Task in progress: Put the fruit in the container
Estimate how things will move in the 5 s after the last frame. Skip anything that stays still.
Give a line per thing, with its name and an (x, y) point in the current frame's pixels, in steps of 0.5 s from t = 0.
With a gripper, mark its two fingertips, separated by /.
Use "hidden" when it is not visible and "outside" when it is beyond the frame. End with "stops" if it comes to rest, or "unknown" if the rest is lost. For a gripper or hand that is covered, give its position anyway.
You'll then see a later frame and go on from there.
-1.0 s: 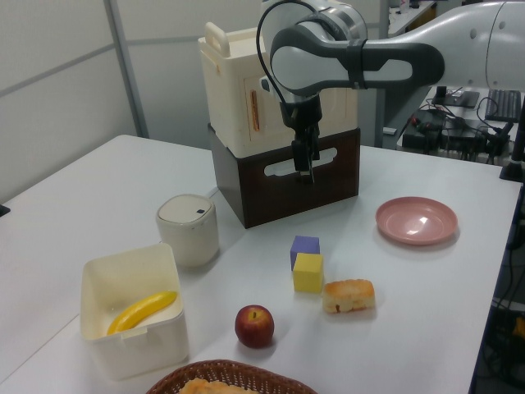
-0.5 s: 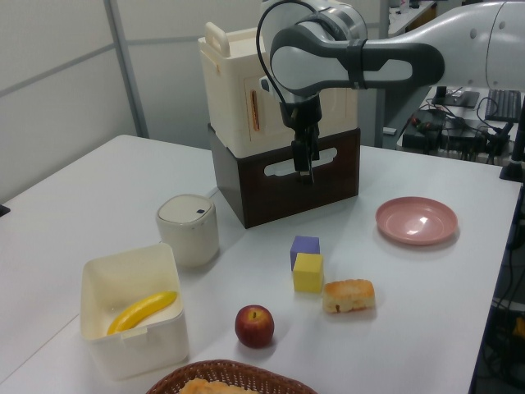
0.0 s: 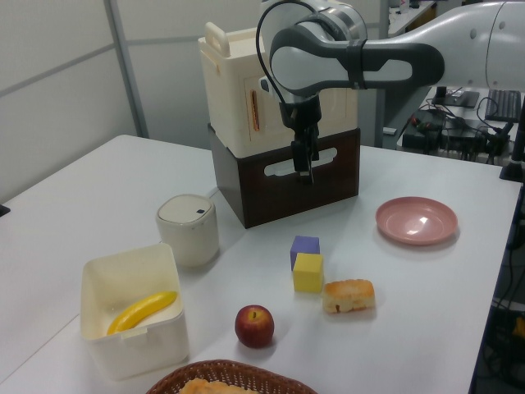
red apple: (254, 326) (254, 326) (254, 326) (254, 326) (254, 326) (254, 326) (254, 326) (254, 326) (255, 324) (249, 312) (201, 264)
gripper: (315, 161)/(309, 183) (315, 161)/(309, 183) (315, 161)/(309, 184) (315, 162)/(309, 184) (313, 164)/(308, 187) (301, 188)/(294, 211) (267, 257)/(250, 285) (251, 302)/(231, 332) (259, 306)/(241, 338) (252, 299)/(236, 326) (209, 249)/(183, 269)

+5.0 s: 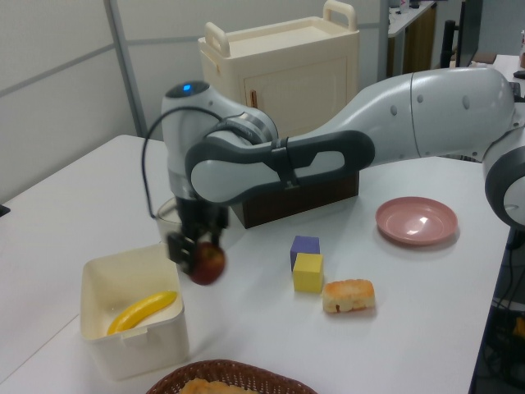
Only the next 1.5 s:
red apple: (205, 263) (150, 276) (155, 329) (162, 335)
gripper: (215, 252)/(190, 273) (159, 257)/(122, 269) (189, 253)/(150, 271) (262, 218)/(239, 245)

